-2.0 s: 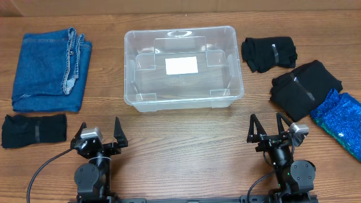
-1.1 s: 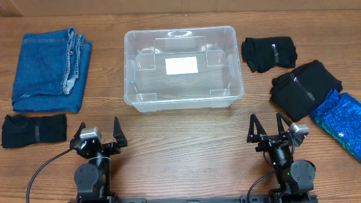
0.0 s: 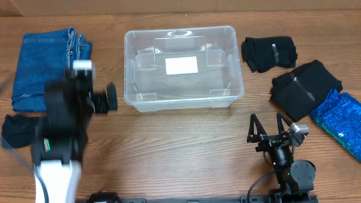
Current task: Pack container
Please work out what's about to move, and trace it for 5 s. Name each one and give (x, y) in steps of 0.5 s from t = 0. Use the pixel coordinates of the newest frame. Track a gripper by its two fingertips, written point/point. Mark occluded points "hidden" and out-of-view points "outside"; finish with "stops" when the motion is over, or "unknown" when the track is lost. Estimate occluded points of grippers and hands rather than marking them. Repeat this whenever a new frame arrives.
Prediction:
folded blue jeans: (51, 70) (51, 70) (51, 70) (51, 70) (47, 72) (48, 72) (80, 48) (99, 22) (111, 12) (163, 18) (191, 31)
robot's left gripper: (77, 87)/(112, 85) (77, 53)/(109, 51) (58, 69)/(86, 67) (60, 70)/(86, 72) (66, 74)/(75, 75) (73, 75)/(74, 75) (92, 44)/(94, 44) (90, 21)/(92, 22) outside (175, 7)/(177, 9) (167, 21)/(169, 23)

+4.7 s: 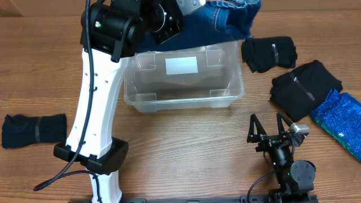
folded blue jeans: (195, 24) (189, 36) (186, 37) (184, 42) (183, 53) (183, 70) (183, 74) stops
robot's left gripper: (177, 11)/(178, 13) (169, 28)/(170, 30) (171, 25)/(172, 27) (174, 30)/(174, 32) (177, 29)/(182, 41) (175, 12)/(180, 21) (190, 68)/(190, 68) (192, 95)/(192, 95) (192, 98)/(192, 98) (180, 59)/(187, 65) (135, 55)/(146, 59)

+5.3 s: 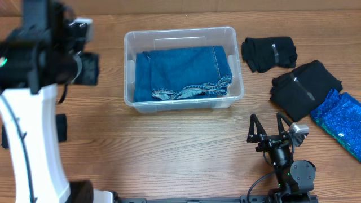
narrow black taped garment: (34, 131) (34, 131) (34, 131) (34, 131) (34, 131) (53, 97) (97, 31) (126, 38) (149, 43) (147, 48) (150, 69)
robot's left gripper: (79, 73)/(97, 73) (56, 120)/(68, 108) (53, 127)/(71, 113) (49, 136)/(68, 127) (60, 135)/(61, 135) (70, 82)/(70, 82) (99, 28)/(99, 28) (144, 20)/(144, 20) (144, 37)/(144, 37) (139, 40)/(139, 40) (140, 65)/(150, 71)

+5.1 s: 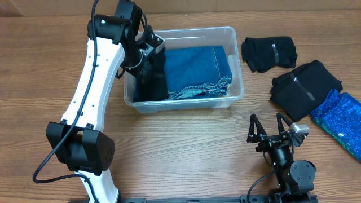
robot's left gripper: (143, 72)/(153, 78) (144, 61)/(160, 68) (65, 44)/(97, 43) stops
robot's right gripper: (251, 118)/(277, 116) (251, 118)/(277, 116) (251, 118)/(277, 116) (244, 122)/(269, 117) (271, 99)/(307, 100) (306, 96)/(335, 116) (351, 111)/(356, 141) (349, 132)/(346, 160) outside outside outside

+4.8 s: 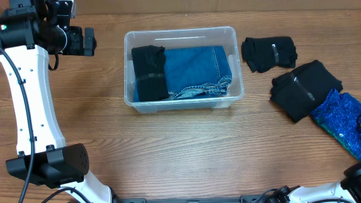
blue sequined garment: (345, 124) (346, 123) (354, 103) (327, 52) (244, 28) (206, 37) (191, 42) (193, 54) (198, 57) stops
robot's right gripper: outside outside outside outside (260, 4)/(260, 4) (212, 17)/(212, 17) (193, 20)/(193, 20) (200, 32)/(200, 32) (214, 30)/(224, 34) (223, 40)/(223, 40) (220, 48)/(222, 47)

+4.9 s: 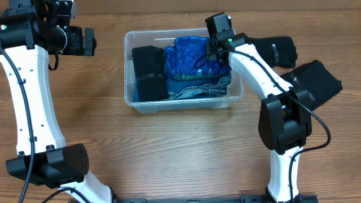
large black taped garment: (306, 90) (306, 90) (306, 90) (306, 90) (306, 90) (308, 89) (311, 88) (305, 70) (266, 60) (207, 67) (195, 72)
robot's right gripper: (220, 48)/(221, 48) (223, 28)/(254, 27) (330, 53)/(353, 76) (343, 77)/(354, 104) (312, 92)/(318, 116) (298, 88)/(308, 102) (301, 92)/(307, 99) (311, 72)/(314, 75) (274, 63)/(277, 67) (211, 62)/(212, 67) (202, 66)/(204, 70)

